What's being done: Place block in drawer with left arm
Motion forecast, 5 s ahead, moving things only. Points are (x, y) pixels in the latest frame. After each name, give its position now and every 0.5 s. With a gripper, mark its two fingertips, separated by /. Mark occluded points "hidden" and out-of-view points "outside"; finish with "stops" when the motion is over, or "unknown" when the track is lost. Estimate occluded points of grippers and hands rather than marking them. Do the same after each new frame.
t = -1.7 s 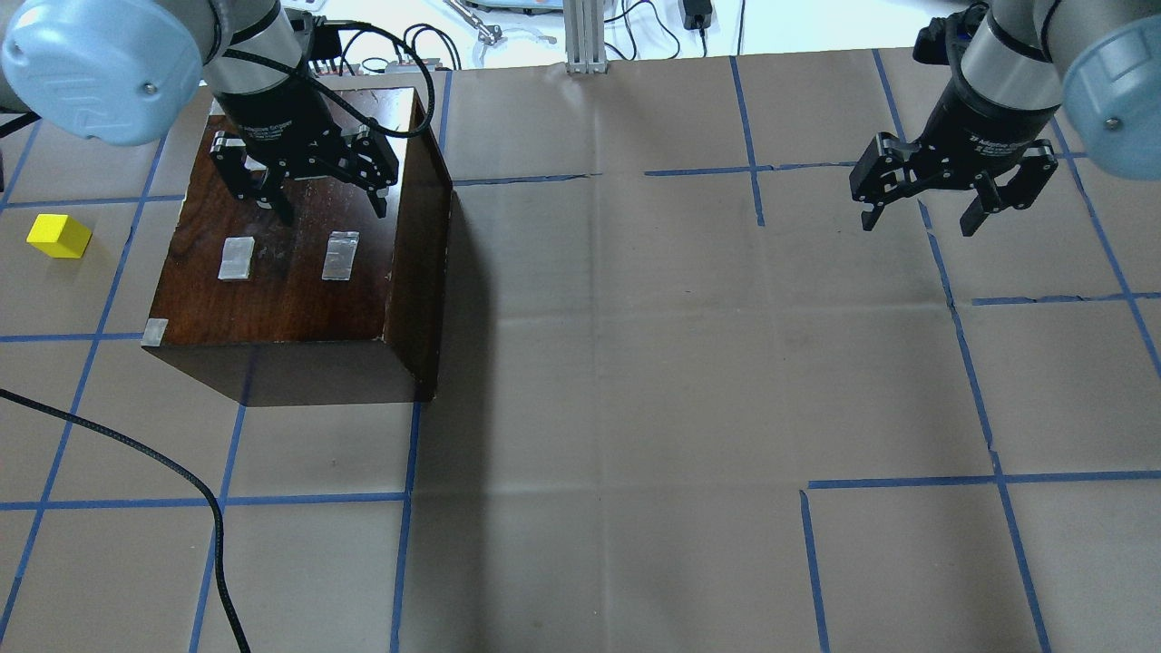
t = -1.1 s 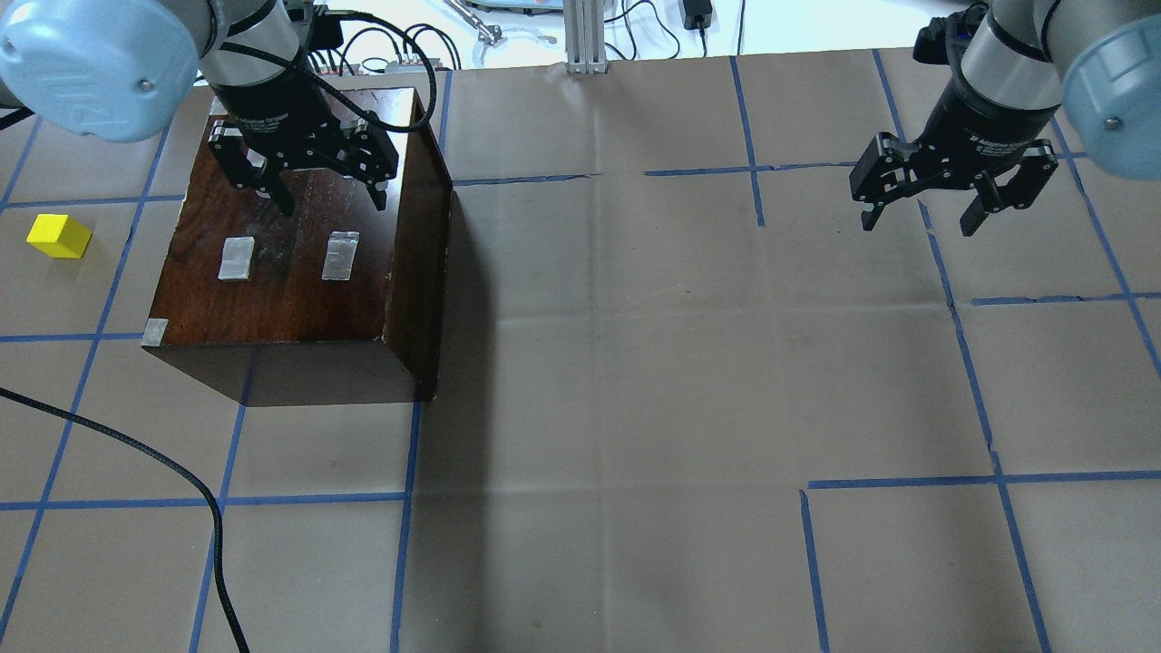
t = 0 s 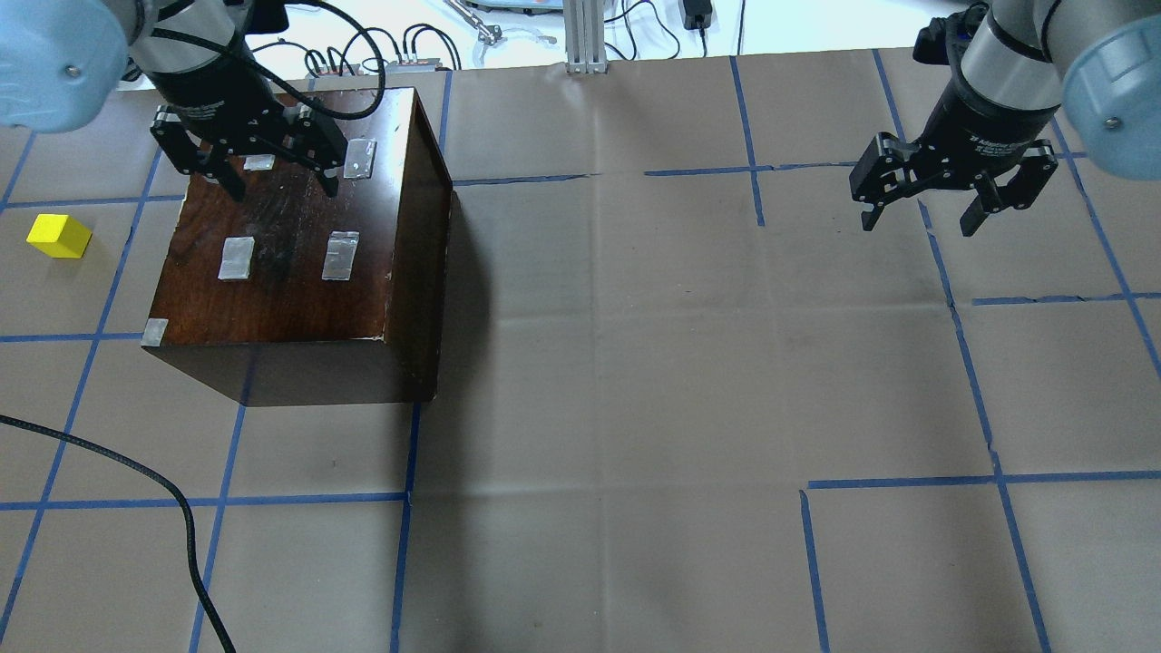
robot's left gripper: (248, 197)/(332, 191) (144, 196)/(225, 193) (58, 225)/(132, 215) (65, 226)/(127, 215) (101, 230)/(155, 218) (125, 233)/(175, 220) (139, 237)/(187, 223) (144, 241)/(192, 226) (149, 250)/(196, 235) (150, 256)/(196, 241) (123, 260)/(173, 248)

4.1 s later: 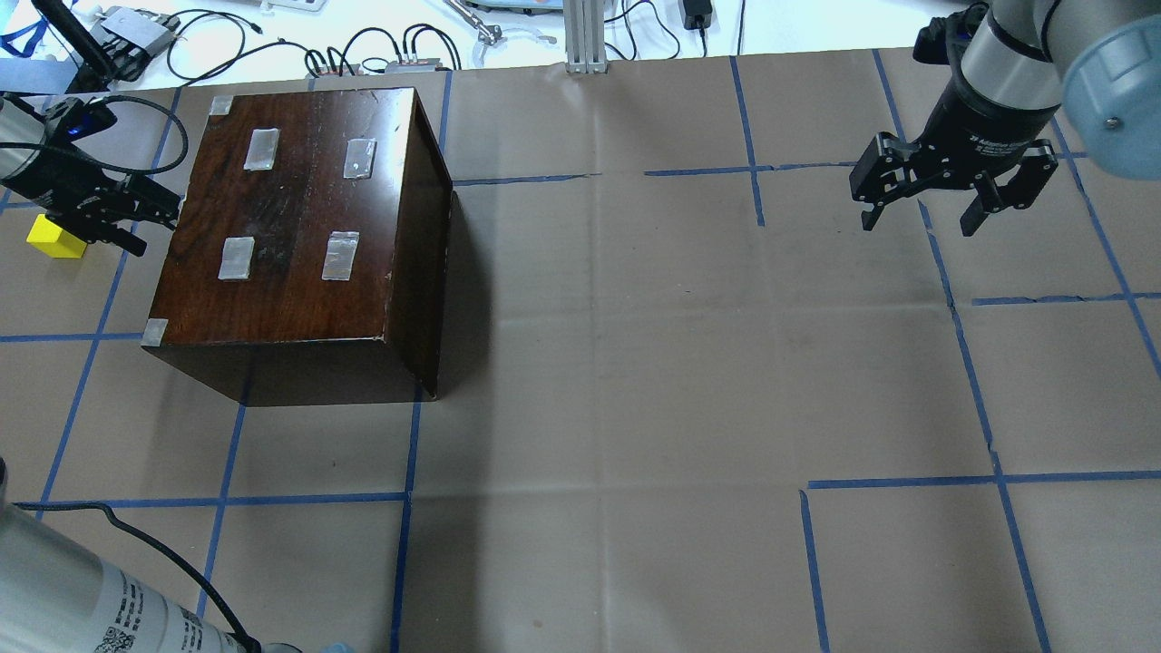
wooden drawer: hidden hidden (229, 243) (218, 245) (192, 247) (175, 250) (164, 251) stops
robot's left gripper: (149, 252)/(196, 237) (147, 257)/(194, 242) (113, 263)/(164, 250) (70, 277)/(125, 264) (35, 283)/(93, 271) (14, 290)/(73, 279) outside/(59, 284) outside/(44, 282) outside/(22, 249) outside/(46, 234) (23, 231)/(72, 233)

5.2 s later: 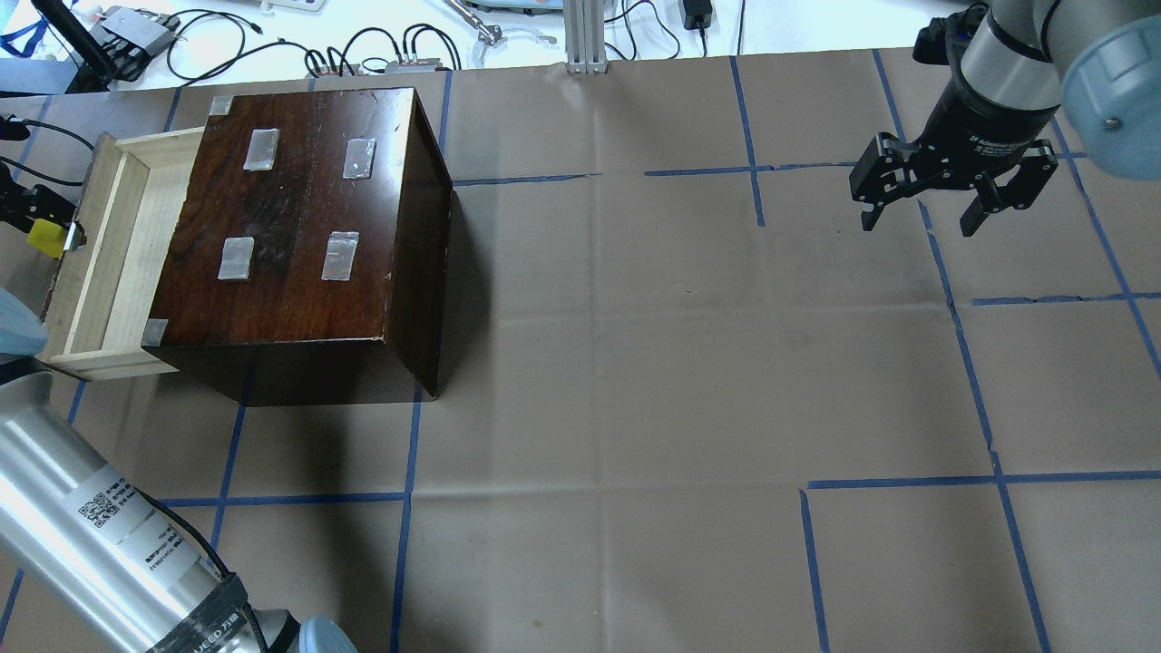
yellow block: (58, 236) (55, 236) (49, 235) (9, 222) (10, 215) (78, 234) (133, 245) (140, 247) stops
robot's left gripper: (33, 231)/(80, 233) (47, 237)/(90, 239) (55, 240)/(83, 242) outside/(20, 220) outside/(32, 214) (95, 248)/(132, 244) (144, 255)/(178, 251) stops

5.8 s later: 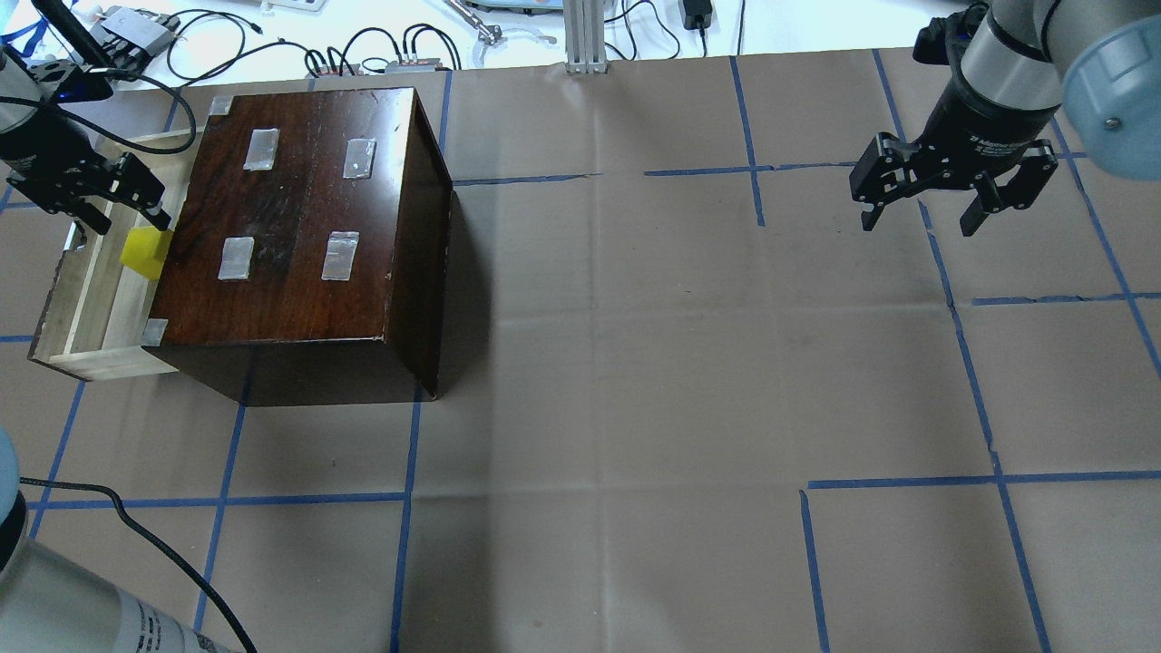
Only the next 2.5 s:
robot's left gripper: (104, 228)/(161, 224) (83, 216)/(157, 208) (185, 199)/(268, 192) (267, 209)/(354, 202) (276, 210)/(363, 204) (278, 210)/(365, 204)

